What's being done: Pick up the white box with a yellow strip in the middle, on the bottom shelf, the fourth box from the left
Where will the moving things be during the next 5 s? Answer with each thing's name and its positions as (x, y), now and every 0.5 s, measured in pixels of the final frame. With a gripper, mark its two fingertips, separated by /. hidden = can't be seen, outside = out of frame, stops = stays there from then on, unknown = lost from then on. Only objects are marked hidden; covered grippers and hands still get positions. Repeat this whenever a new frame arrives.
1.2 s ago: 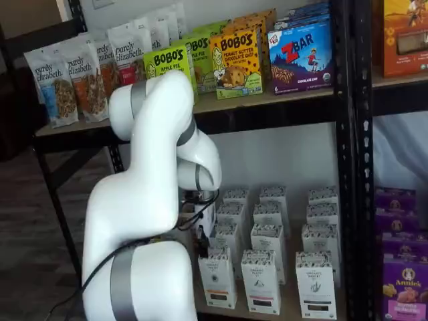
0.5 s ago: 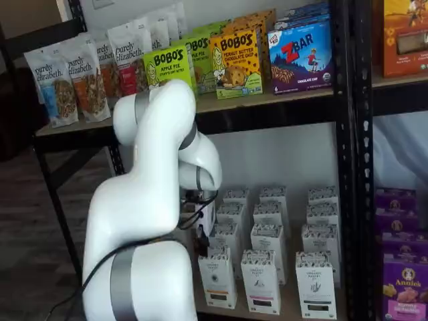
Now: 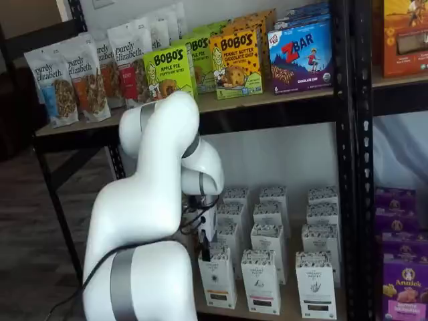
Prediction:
gripper: (207, 254)/(213, 237) (209, 256)/(215, 238) (212, 259)/(217, 241) (213, 261)/(219, 244) (214, 265)/(220, 247) (215, 264)/(220, 249) (214, 265)/(219, 251) (215, 266)/(219, 253) (215, 266)/(219, 254) (214, 267)/(218, 256) (210, 271)/(213, 261)

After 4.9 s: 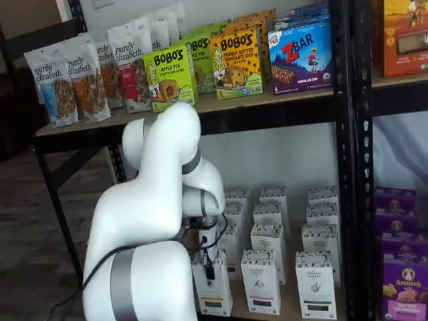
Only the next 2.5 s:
white box with yellow strip: (213, 284) (211, 288) (210, 292) (212, 292) (213, 288) (215, 283)
gripper: (210, 270)/(214, 260) (208, 275)/(212, 264) (209, 280)/(212, 268) (210, 279)/(214, 267) (211, 274)/(215, 262) (211, 268)/(216, 256)

